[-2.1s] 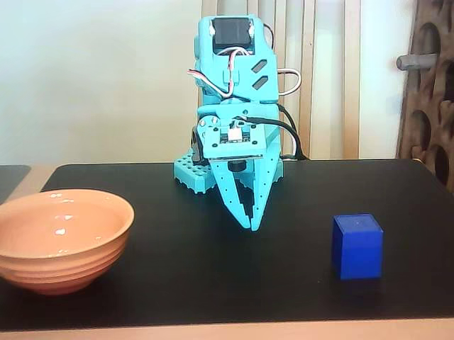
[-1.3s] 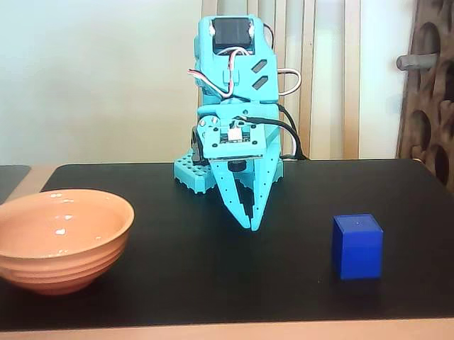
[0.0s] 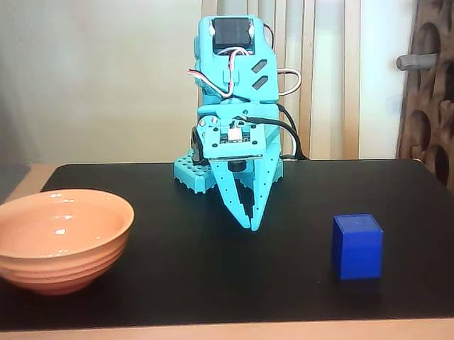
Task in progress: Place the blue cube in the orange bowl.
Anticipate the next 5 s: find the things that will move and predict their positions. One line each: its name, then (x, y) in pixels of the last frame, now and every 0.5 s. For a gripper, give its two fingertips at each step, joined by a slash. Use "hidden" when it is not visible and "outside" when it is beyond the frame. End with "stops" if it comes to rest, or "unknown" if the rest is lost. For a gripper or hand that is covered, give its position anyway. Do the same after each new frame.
gripper: (251, 230)/(251, 230) (248, 230)/(248, 230) (245, 233)/(223, 234) (245, 231)/(175, 233) (244, 231)/(170, 233) (245, 227)/(169, 230) (246, 187)/(166, 191) (283, 158)/(197, 167) (350, 150)/(267, 167) (411, 161)/(332, 190) (429, 168)/(348, 204)

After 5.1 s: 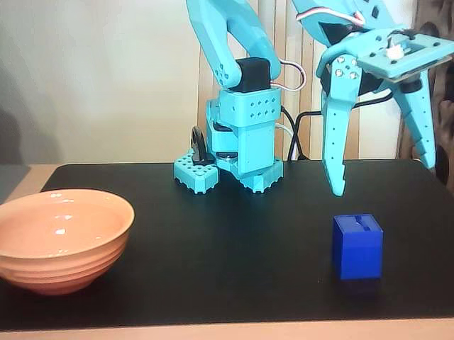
gripper: (430, 170)/(348, 206) (394, 201)/(312, 229) (380, 214)/(298, 238) (381, 226)/(300, 248) (402, 221)/(323, 248) (406, 222)/(327, 249) (387, 243)/(309, 264) (382, 247)/(303, 266) (383, 251)/(346, 260) (382, 251)/(345, 260) (380, 252)/(338, 262)

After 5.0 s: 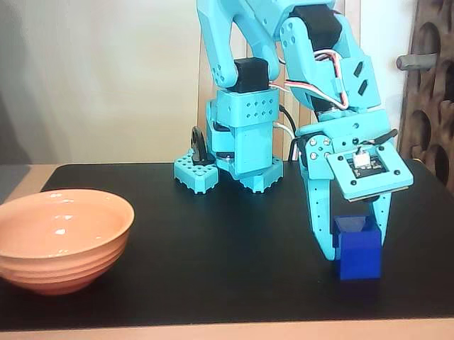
blue cube: (358, 247) (360, 248) (362, 248) (363, 248) (362, 249) (361, 250) (359, 250) (357, 251) (358, 250) (361, 249) (367, 247)
gripper: (380, 252)/(338, 262) (380, 252)/(338, 262) (392, 231)/(349, 244) (405, 204)/(361, 221) (398, 213)/(353, 229) (392, 221)/(321, 244) (381, 245)/(310, 263) (385, 250)/(327, 266) (385, 251)/(343, 262) (385, 251)/(345, 262) (389, 245)/(349, 256)

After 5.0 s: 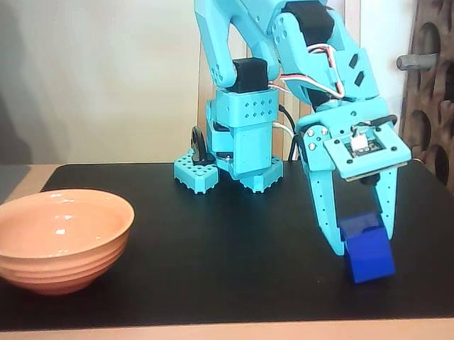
blue cube: (367, 247) (375, 235) (381, 217) (379, 186) (317, 147) (230, 130) (142, 122) (84, 130) (70, 168) (71, 202) (45, 198)
gripper: (389, 245)/(349, 256) (397, 232)/(357, 245) (406, 214)/(365, 230) (402, 178)/(359, 198) (345, 140)/(299, 162) (256, 124)/(210, 142) (169, 123)/(123, 130) (100, 127)/(61, 128) (90, 176)/(55, 173) (86, 208)/(54, 202) (59, 205)/(31, 197)

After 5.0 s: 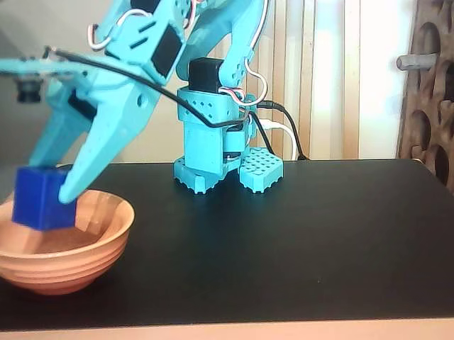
blue cube: (45, 198) (60, 225) (61, 232) (59, 234) stops
gripper: (59, 205)/(31, 197) (72, 233)/(45, 224) (70, 241)/(43, 231) (69, 240)/(36, 229) (67, 237)/(32, 224) (74, 198)/(30, 190) (149, 148)/(87, 148) (247, 139)/(182, 145) (292, 148)/(232, 156) (288, 176)/(232, 183) (283, 200)/(228, 207)

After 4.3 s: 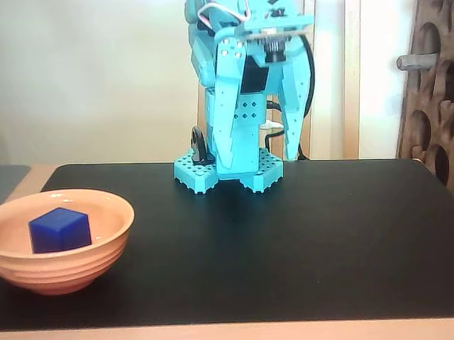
gripper: (290, 164)/(233, 172) (284, 191)/(229, 198) (289, 207)/(235, 214) (307, 209)/(255, 218) (280, 215)/(225, 222) (261, 219)/(207, 223) (249, 228)/(197, 230) (247, 233)/(197, 235) (246, 234)/(198, 235) (246, 234)/(222, 234) (245, 231)/(245, 231)

